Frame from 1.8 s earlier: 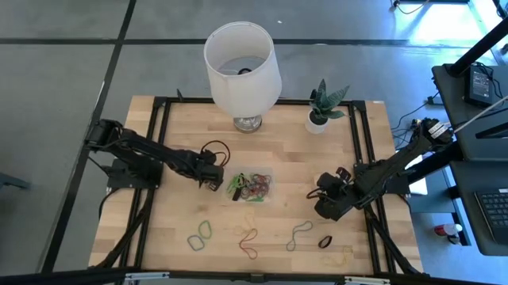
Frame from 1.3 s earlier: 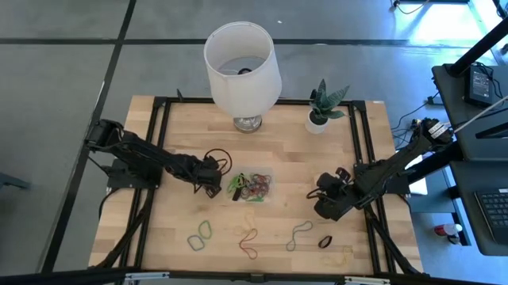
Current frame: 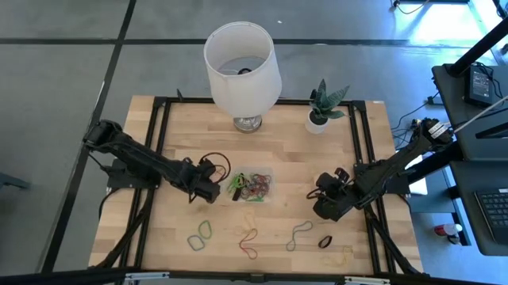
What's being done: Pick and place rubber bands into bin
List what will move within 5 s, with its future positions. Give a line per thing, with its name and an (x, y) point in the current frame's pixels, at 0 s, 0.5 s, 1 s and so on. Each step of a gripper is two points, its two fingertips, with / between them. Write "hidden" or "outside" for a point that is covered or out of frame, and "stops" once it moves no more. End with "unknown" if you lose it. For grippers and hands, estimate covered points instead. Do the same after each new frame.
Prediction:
robot's left gripper: (205, 177)/(208, 180) (207, 186)/(211, 190) (208, 185)/(208, 185) (213, 178)/(213, 178) (238, 184)/(238, 184) (241, 188)/(242, 189) (239, 189)/(244, 196) (234, 184)/(236, 187) (216, 191)/(216, 191) (209, 193)/(209, 193) (208, 195)/(208, 195)
robot's right gripper: (316, 195)/(320, 188) (312, 198)/(316, 191) (307, 193)/(313, 188) (304, 187)/(309, 183) (304, 187)/(309, 182) (304, 188)/(309, 182) (305, 188)/(309, 182) (304, 187)/(309, 182) (306, 177)/(309, 176) (310, 176)/(315, 175) (310, 180)/(312, 180)

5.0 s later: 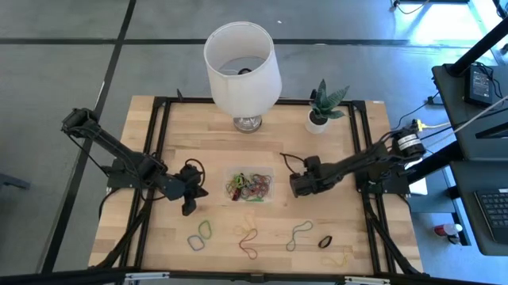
robot's left gripper: (208, 195)/(208, 195) (207, 197)/(207, 197) (207, 197)/(207, 197) (205, 198)/(205, 198) (204, 199)/(204, 199) (209, 212)/(209, 212) (211, 219)/(212, 223) (205, 220)/(207, 227) (204, 223)/(205, 223) (226, 206)/(226, 206) (246, 175)/(246, 175)
robot's right gripper: (310, 180)/(312, 180) (303, 179)/(303, 179) (267, 172)/(267, 172) (251, 186)/(251, 186) (251, 187)/(257, 183) (292, 201)/(294, 199) (315, 228)/(316, 227) (317, 227)/(317, 226) (316, 229)/(317, 228) (315, 227)/(315, 227) (312, 224)/(312, 223)

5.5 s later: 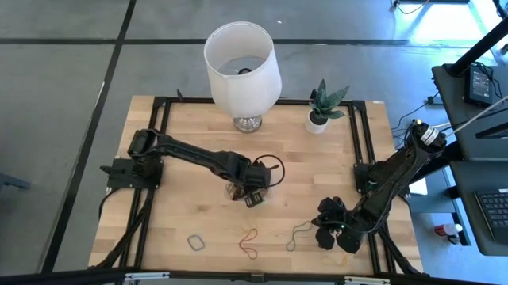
robot's left gripper: (252, 184)/(253, 187) (244, 189)/(246, 193) (225, 208)/(225, 208) (208, 202)/(208, 202) (205, 199)/(205, 199) (204, 200)/(204, 200) (205, 200)/(205, 200) (205, 199)/(205, 199) stops
robot's right gripper: (312, 223)/(312, 223) (312, 223)/(312, 223) (304, 223)/(304, 223) (312, 219)/(313, 218) (311, 223)/(315, 222) (306, 225)/(310, 224) (306, 224)/(310, 223) (300, 225)/(304, 224) (307, 228)/(310, 228) (307, 230)/(307, 230) (290, 210)/(290, 210)

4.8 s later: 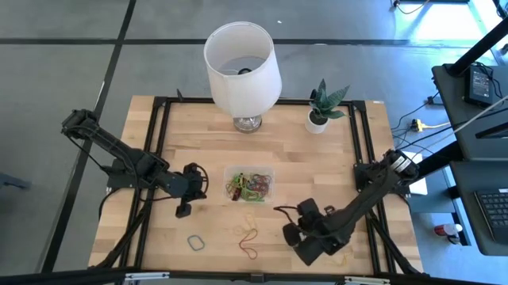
robot's right gripper: (301, 220)/(301, 220) (269, 191)/(269, 191) (253, 180)/(253, 180) (249, 188)/(251, 186) (258, 189)/(262, 185) (305, 221)/(306, 220) (327, 241)/(333, 239) (325, 243)/(329, 242) (312, 227)/(312, 227) (260, 186)/(260, 186) (257, 187)/(260, 185)

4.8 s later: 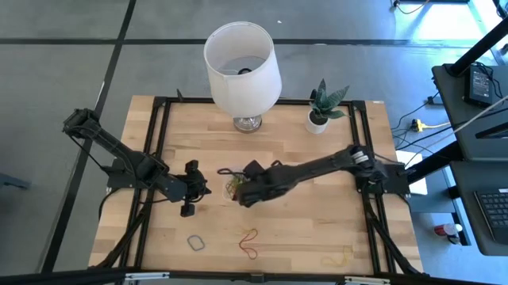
robot's left gripper: (211, 193)/(211, 193) (211, 193)/(211, 193) (211, 192)/(211, 192) (219, 197)/(219, 198) (232, 210)/(232, 211) (235, 234)/(235, 234) (235, 228)/(236, 235) (234, 226)/(236, 231) (235, 233)/(235, 233) (246, 216)/(246, 216) (253, 184)/(253, 184)
robot's right gripper: (256, 181)/(257, 180) (259, 189)/(264, 184) (275, 204)/(278, 201) (303, 227)/(303, 227) (320, 229)/(320, 229) (323, 227)/(323, 227) (325, 232)/(325, 232) stops

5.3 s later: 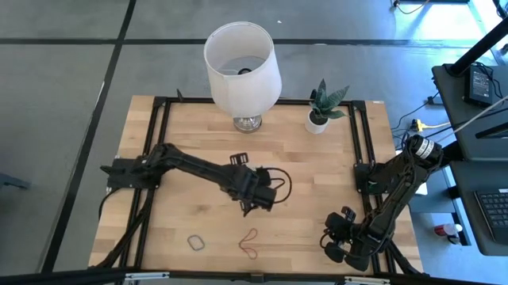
small blue-gray rubber band: (196, 242) (196, 242) (196, 242) (196, 242) (196, 242) (196, 242) (196, 242) (196, 242) (195, 242) hidden (214, 245)
robot's left gripper: (248, 178)/(248, 178) (244, 183)/(244, 183) (245, 182)/(247, 188) (252, 189)/(254, 194) (254, 213)/(254, 213) (230, 209)/(230, 209) (196, 225)/(195, 227) (195, 230)/(192, 238) (194, 233)/(193, 239) (200, 240)/(200, 240) (223, 218)/(223, 218)
robot's right gripper: (325, 233)/(325, 232) (322, 232)/(322, 231) (321, 232)/(322, 232) (320, 234)/(320, 234) (322, 232)/(322, 232) (314, 235)/(314, 235) (308, 235)/(308, 235) (308, 235)/(308, 234) (308, 235)/(308, 235) (316, 225)/(316, 224) (317, 224)/(317, 224)

